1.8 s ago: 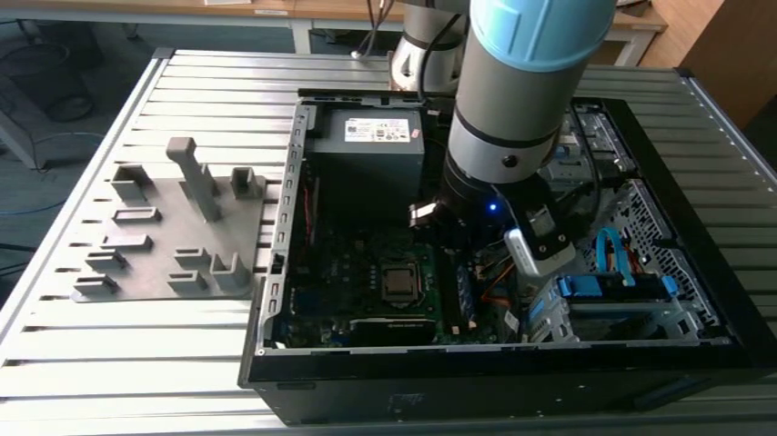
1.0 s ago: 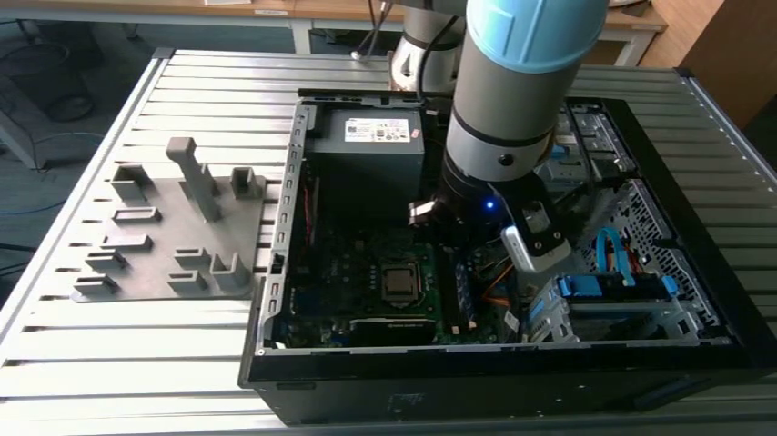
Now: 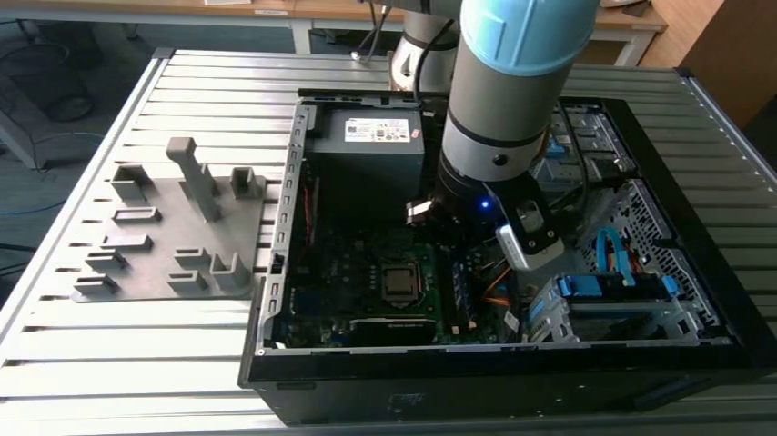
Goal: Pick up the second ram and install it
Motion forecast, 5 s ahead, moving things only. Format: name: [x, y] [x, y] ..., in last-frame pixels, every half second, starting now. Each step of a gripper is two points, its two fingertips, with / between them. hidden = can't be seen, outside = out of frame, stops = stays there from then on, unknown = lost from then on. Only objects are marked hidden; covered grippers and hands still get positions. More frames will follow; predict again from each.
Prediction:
gripper: [457, 257]/[454, 257] [456, 262]/[453, 262] [454, 267]/[450, 267] stops

